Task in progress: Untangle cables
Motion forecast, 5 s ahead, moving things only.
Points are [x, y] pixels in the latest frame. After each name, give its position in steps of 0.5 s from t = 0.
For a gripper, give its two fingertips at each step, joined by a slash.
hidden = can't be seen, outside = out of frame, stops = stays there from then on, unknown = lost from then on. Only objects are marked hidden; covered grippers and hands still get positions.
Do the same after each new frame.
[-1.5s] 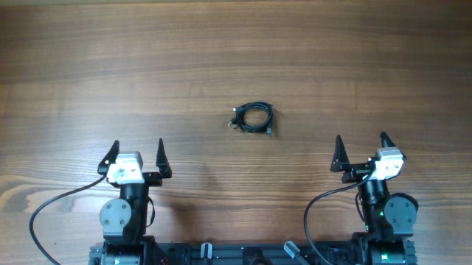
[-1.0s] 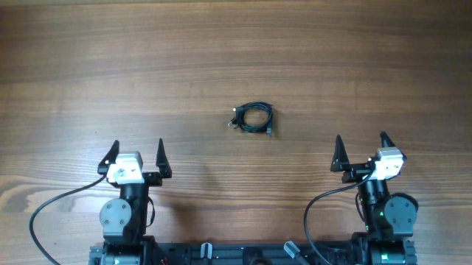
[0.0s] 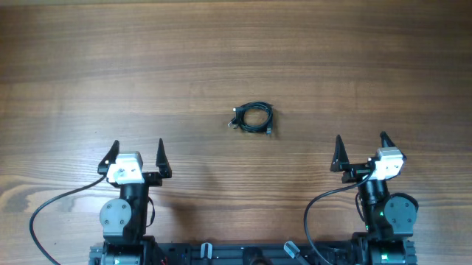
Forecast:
robot's left gripper: [118, 141]/[159, 140] [118, 141]/[159, 140] [140, 133]/[183, 161] [153, 108]/[188, 108] [186, 134]/[210, 119] [195, 142]/[224, 130] [197, 138]/[226, 125] [183, 138]/[214, 122] [189, 138]/[221, 123] stops
robot's right gripper: [339, 136]/[379, 133] [339, 136]/[379, 133] [339, 136]/[379, 133] [338, 137]/[379, 133] [319, 147]/[344, 134] [345, 136]/[379, 122] [295, 113]/[325, 117] [274, 113]/[288, 117] [263, 111]/[277, 115] [265, 115]/[277, 119] [264, 115]/[275, 118]

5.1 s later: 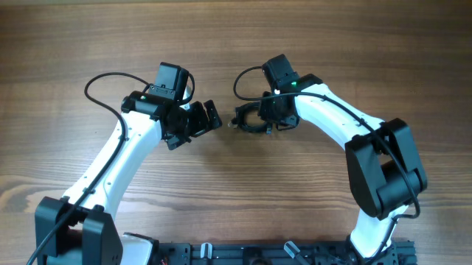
long thin black cable: [254, 118] [246, 116] [238, 114] [236, 110] [242, 103] [279, 94] [292, 94] [277, 105] [262, 116] [256, 120] [255, 121]
thick black cable: [254, 119] [246, 115] [238, 112] [240, 105] [248, 98] [270, 96] [277, 85] [268, 97] [258, 109] [252, 116] [252, 116]
short thin black cable: [253, 119] [246, 118] [240, 117] [237, 113] [243, 109] [276, 105] [289, 120] [288, 124] [288, 128] stops
robot's left gripper: [189, 137]/[220, 123] [190, 137]/[221, 122] [206, 134]/[235, 119] [189, 136]/[220, 122] [181, 136]/[211, 119] [177, 136]/[207, 119] [188, 135]/[217, 117] [193, 134]/[220, 116] [197, 126]/[220, 106] [177, 128]/[203, 109] [193, 129]/[218, 108]
robot's right gripper: [266, 115]/[273, 117] [263, 105]/[263, 106] [227, 100]/[227, 100] [237, 90]/[237, 91] [285, 50]/[286, 50] [328, 8]/[328, 8] [290, 29]/[290, 29] [254, 71]/[271, 75] [256, 89]/[288, 91] [250, 102]/[284, 105] [239, 106]/[273, 106]

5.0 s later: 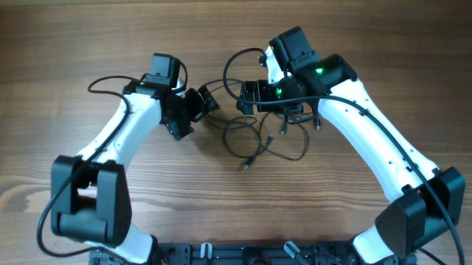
long thin black cable: [255, 121] [255, 121] [255, 121] [255, 121] [251, 114] [238, 89] [217, 63] [191, 50] [170, 28] [130, 30] [65, 39]
thick black cable: [252, 116] [251, 118] [249, 119] [249, 119] [247, 119] [240, 119] [235, 120] stops
short thin black cable: [287, 131] [287, 131] [287, 131] [287, 131] [285, 132] [281, 130] [277, 125] stops
robot's left gripper: [193, 129]/[218, 108] [210, 134]/[230, 117] [194, 125]/[213, 115] [201, 124]/[206, 123] [224, 90]/[224, 90] [219, 46]/[219, 46] outside outside outside outside [4, 77]/[34, 53]
robot's right gripper: [239, 106]/[273, 106] [239, 106]/[273, 106] [239, 107]/[273, 107] [239, 107]/[273, 107] [240, 108]/[274, 108] [244, 105]/[279, 106] [251, 102]/[286, 106] [249, 114]/[282, 119] [259, 98]/[296, 103] [265, 112]/[303, 115] [265, 113]/[304, 116]

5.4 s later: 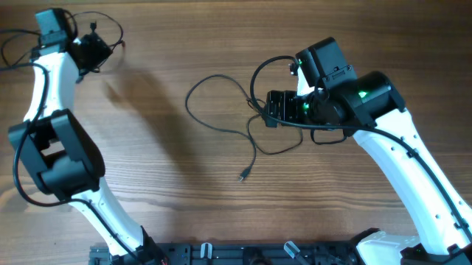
thick black cable: [235, 120] [235, 120] [235, 120] [235, 120] [235, 120] [235, 120] [236, 119] [239, 101] [237, 92] [227, 131] [225, 138]
robot's left gripper: [84, 68]/[106, 50] [96, 73]/[113, 50] [108, 34]/[108, 34] [93, 61]/[105, 40] [125, 77]/[143, 49] [182, 80]/[208, 77] [189, 89]/[198, 89] [208, 68]/[208, 68] [216, 29]/[216, 29] [183, 60]/[199, 59] [159, 111]/[198, 106]
robot's right gripper: [264, 115]/[302, 118] [264, 116]/[303, 119] [263, 115]/[301, 118] [261, 117]/[299, 121] [260, 115]/[297, 118] [264, 126]/[302, 129] [263, 124]/[301, 127] [262, 122]/[299, 125] [258, 121]/[295, 124] stops

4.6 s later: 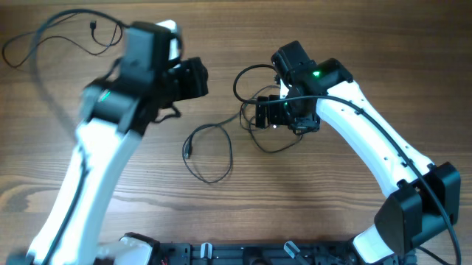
thick black cable: [225, 138] [225, 138] [225, 138] [223, 133] [220, 105] [215, 72] [207, 68] [178, 63] [98, 59] [76, 58] [81, 60]
short thin black cable: [271, 123] [271, 123] [271, 123] [270, 122] [246, 107] [213, 90] [207, 103] [202, 114] stops
robot's left gripper: [181, 77]/[205, 73] [162, 120]/[200, 115] [179, 132]/[206, 129] [193, 132]/[194, 132] [209, 59]/[209, 59] [219, 14]/[219, 14] [198, 12]/[198, 12] outside outside outside outside

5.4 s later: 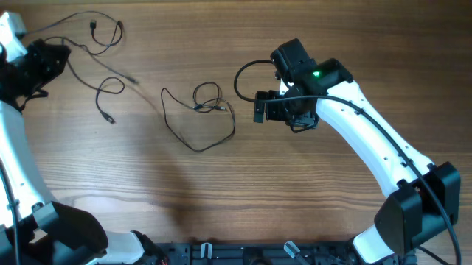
thick black cable: [91, 77] [75, 88] [57, 98] [57, 110] [59, 115] [59, 115] [59, 110] [71, 91] [71, 91] stops
robot's left gripper: [68, 50]/[68, 50] [25, 86]/[25, 86] outside [1, 106]/[25, 84] [1, 173]/[19, 143] [19, 169]/[25, 158] [19, 161]/[19, 161] [0, 96]/[9, 92] [48, 122]/[63, 96] [54, 126]/[60, 102] [43, 113]/[43, 113]

